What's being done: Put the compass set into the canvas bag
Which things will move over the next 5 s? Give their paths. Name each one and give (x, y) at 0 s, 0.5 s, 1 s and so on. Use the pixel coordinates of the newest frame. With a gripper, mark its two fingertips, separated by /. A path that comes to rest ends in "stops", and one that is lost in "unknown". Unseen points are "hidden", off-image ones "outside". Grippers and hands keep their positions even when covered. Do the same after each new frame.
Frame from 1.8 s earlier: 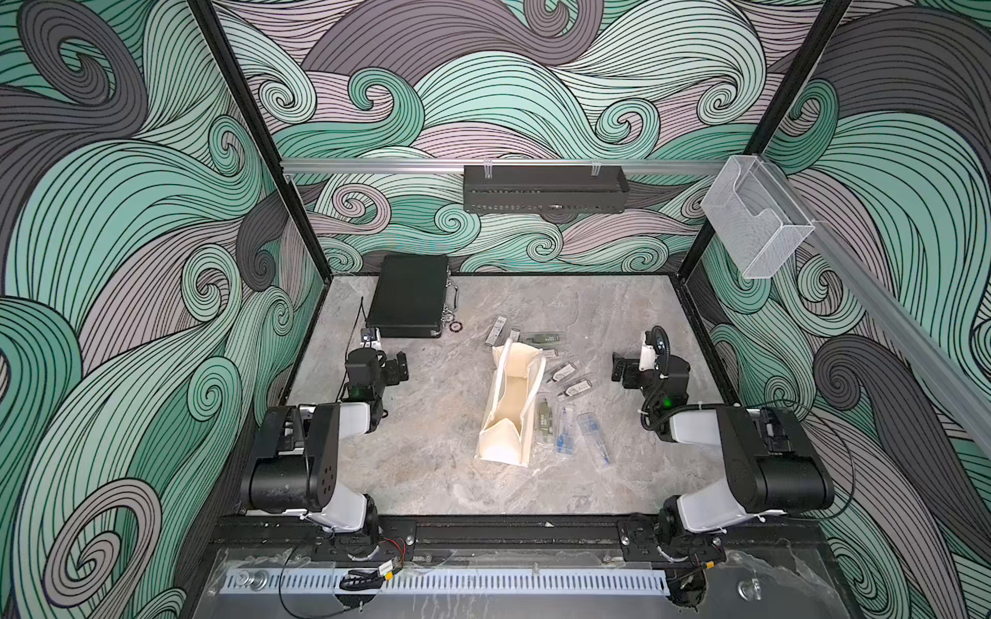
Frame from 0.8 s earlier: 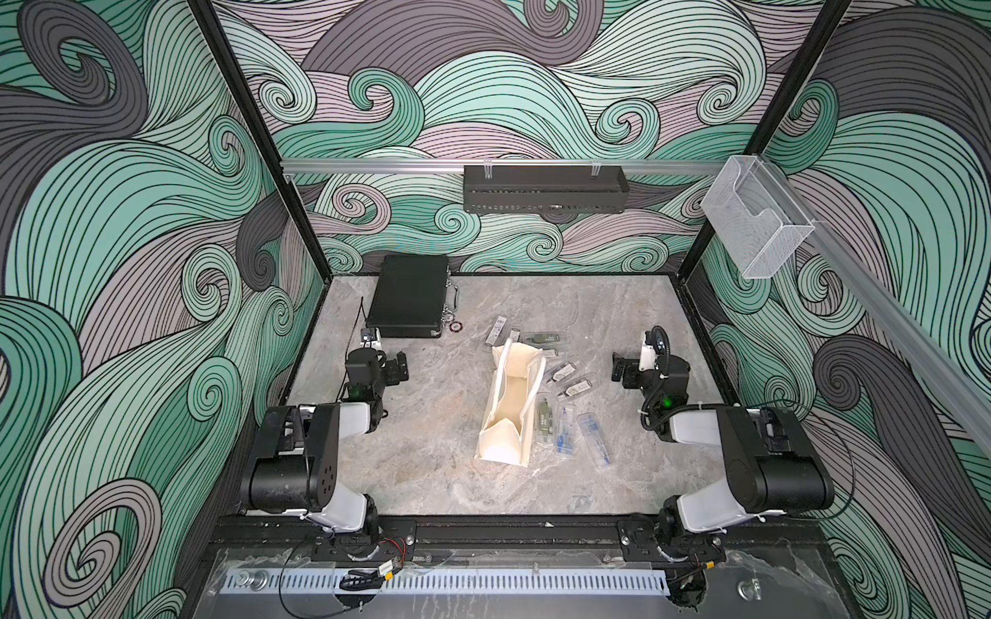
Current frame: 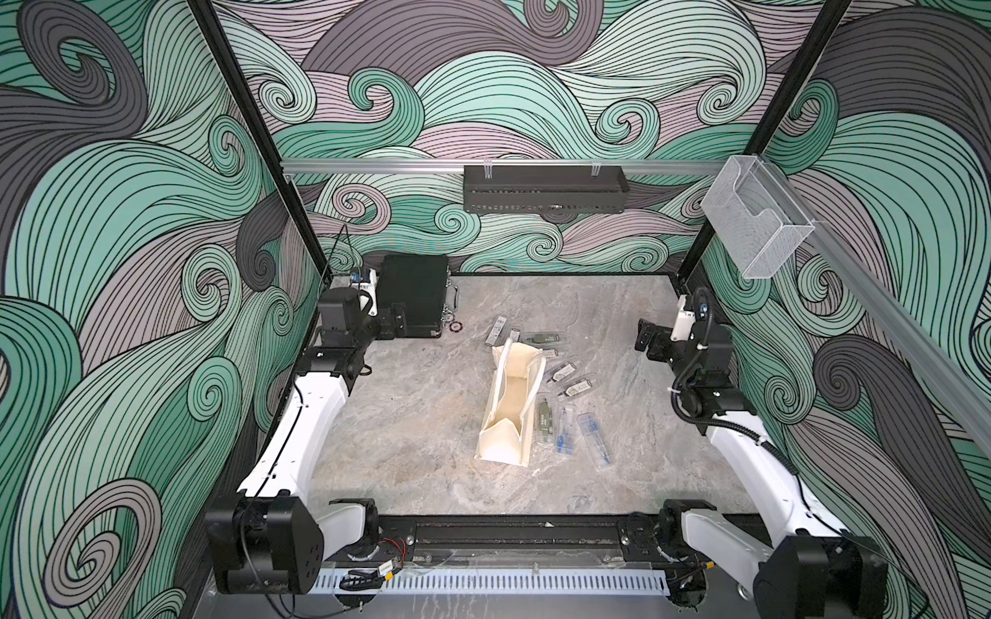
cream canvas bag: (511, 402) (511, 402) (511, 402) (492, 396) (473, 390) (458, 385) stops
robot's left gripper: (368, 307)/(404, 307) (457, 323)/(488, 333) (488, 357)/(510, 364) (491, 347)/(492, 347) (447, 342)/(448, 342) (432, 342)/(450, 336) (405, 335)/(427, 327) (397, 338)/(419, 329) (399, 344)/(421, 335) (400, 347)/(422, 338) (387, 346)/(409, 335)
robot's right gripper: (639, 322)/(679, 328) (614, 350)/(646, 356) (593, 365)/(621, 369) (584, 367)/(607, 370) (583, 381)/(606, 383) (583, 411)/(611, 412) (583, 433)/(611, 432) (584, 443)/(611, 443) stops

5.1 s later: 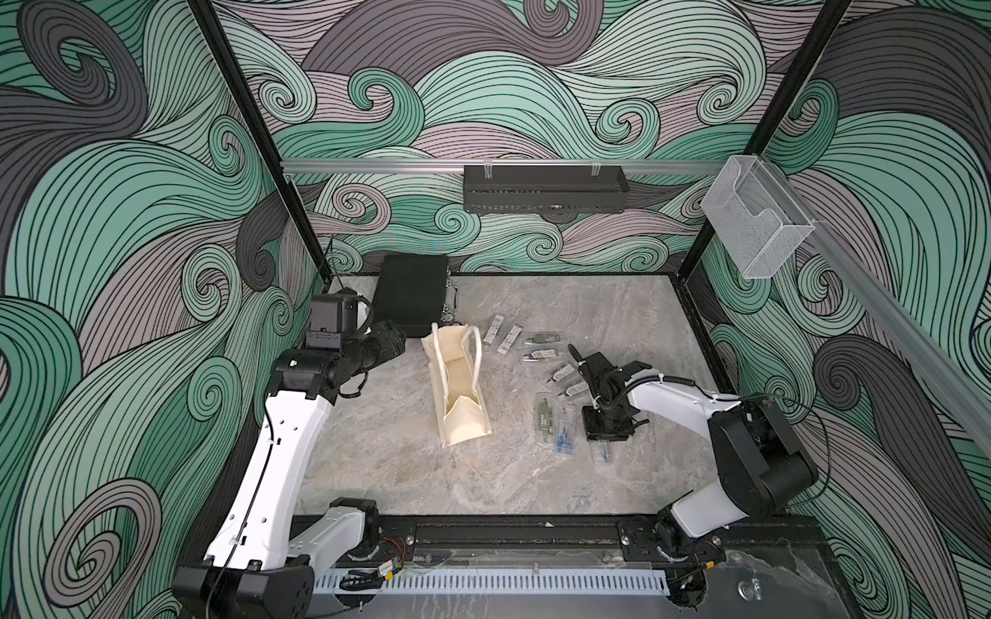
pale blue compass set in clear case: (604, 438) (604, 432) (571, 340) (519, 344) (466, 347) (457, 353) (457, 372) (457, 381) stops
robot's left gripper: (382, 346)/(404, 335) (374, 355)/(395, 342) (382, 362)/(402, 349) (408, 352)/(427, 341) (426, 345)/(441, 336) (429, 342)/(430, 341) (427, 342)/(428, 341) (425, 345)/(426, 344) (418, 348)/(420, 347) (396, 354)/(397, 353) (389, 361)/(390, 361)
robot's right gripper: (590, 440)/(606, 440) (591, 429)/(608, 429) (563, 344)/(579, 343) (466, 333)/(481, 325) (448, 352)/(463, 346) (446, 354)/(461, 349) (446, 369)/(462, 365) (446, 369)/(469, 362) (468, 366)/(485, 358) (492, 363)/(494, 362) (495, 364)/(500, 363)

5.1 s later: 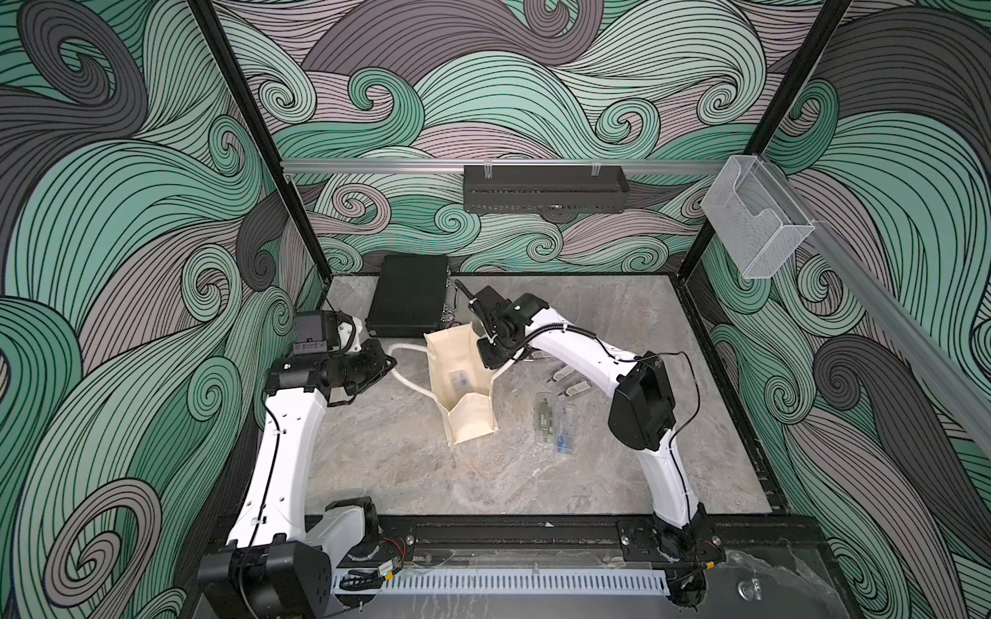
cream canvas bag: (461, 382) (471, 385) (489, 376) (478, 382) (467, 387) (464, 387) (463, 387) (461, 386) stops
pale blue compass set in clear case: (461, 384) (469, 384) (491, 378) (476, 382) (462, 385) (458, 385) (454, 385) (450, 385) stops
robot's left gripper: (394, 363)/(395, 362) (411, 357)/(412, 356) (414, 358)/(415, 358) (422, 354)/(424, 353) (427, 348)/(429, 347) (427, 348)/(429, 347) (428, 347)/(429, 347) (425, 345)/(426, 344) stops
robot's right gripper: (491, 363)/(499, 361) (465, 364)/(492, 354) (463, 351)/(498, 338) (457, 360)/(491, 352) (446, 366)/(478, 361) (439, 366)/(469, 360) (430, 356)/(462, 349) (419, 350)/(452, 352) (419, 348)/(449, 352) (421, 329)/(450, 334) (432, 312)/(459, 312)

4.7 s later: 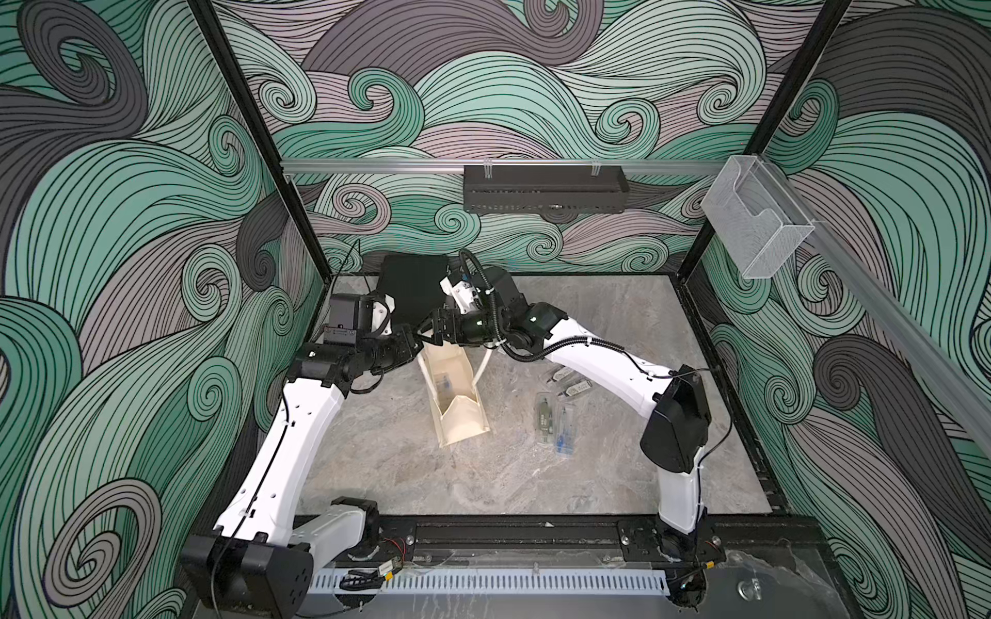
bright blue compass set in clear case: (564, 430) (564, 430) (564, 430) (564, 430) (564, 430) (564, 430) (566, 430) (567, 430) (567, 430) (555, 417) (521, 383)
robot's left gripper: (421, 346)/(422, 345) (417, 343)/(421, 342) (398, 339)/(416, 331) (381, 344)/(400, 334) (380, 349)/(398, 339) (379, 351)/(398, 341) (377, 351)/(396, 340) (376, 351)/(394, 340) (379, 350)/(397, 340) (377, 352)/(396, 342) (372, 354)/(391, 343)
robot's right gripper: (413, 332)/(440, 335) (470, 299)/(497, 301) (559, 364)/(587, 370) (555, 395)/(578, 399) (558, 411)/(578, 413) (555, 411)/(574, 412) (551, 412)/(575, 411) (551, 417)/(577, 413) (556, 427)/(581, 423) (558, 428)/(576, 425) (563, 414)/(578, 412)

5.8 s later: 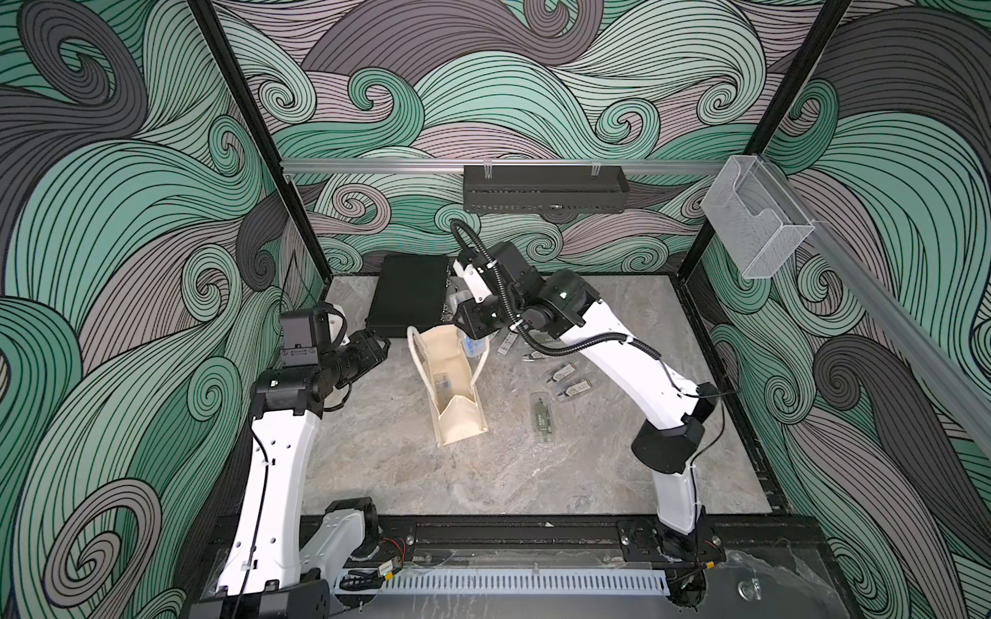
bright blue compass set in clear case: (468, 330) (452, 355) (450, 370) (452, 382) stops
robot's right gripper: (458, 320)/(473, 313) (438, 353)/(453, 346) (441, 366)/(456, 359) (434, 363)/(460, 352) (447, 322)/(477, 310) (552, 352)/(580, 349) (533, 396)/(560, 395) (527, 410)/(551, 408) (528, 410)/(545, 408) (526, 411)/(541, 408) (524, 403)/(539, 400)

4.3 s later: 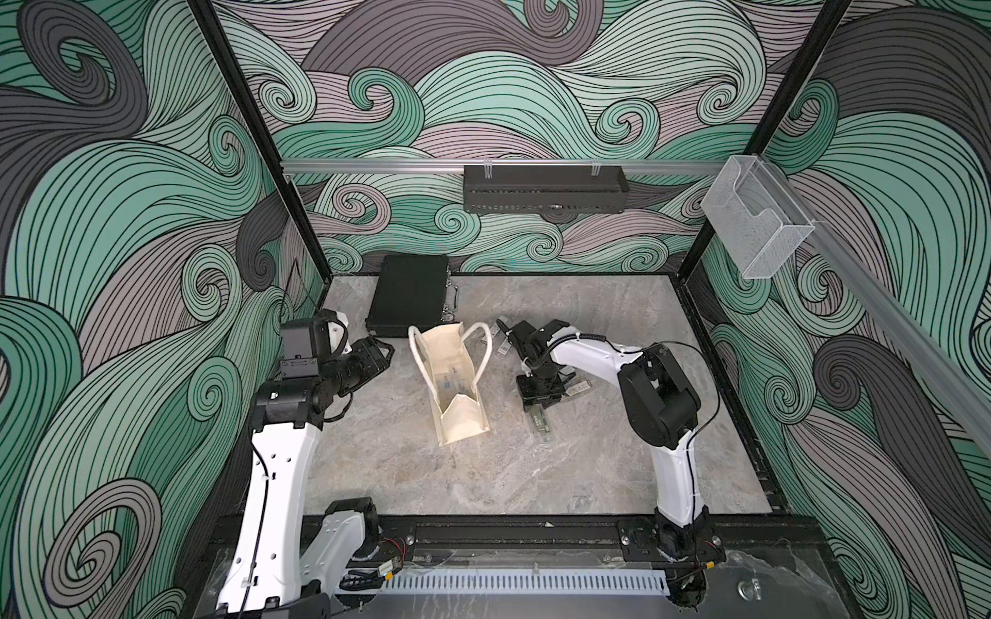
green compass set in clear case: (537, 416) (535, 415) (531, 415) (527, 415) (526, 415) (528, 412) (529, 400) (533, 380) (522, 359) (486, 349) (458, 366)
robot's right gripper: (526, 410)/(542, 408) (525, 407)/(539, 405) (524, 400)/(538, 398) (517, 402)/(542, 397) (512, 410)/(539, 403) (518, 412)/(533, 407) (518, 401)/(532, 396) (518, 379)/(533, 375) (516, 334)/(533, 330) (458, 334)/(475, 325) (440, 352)/(456, 345)

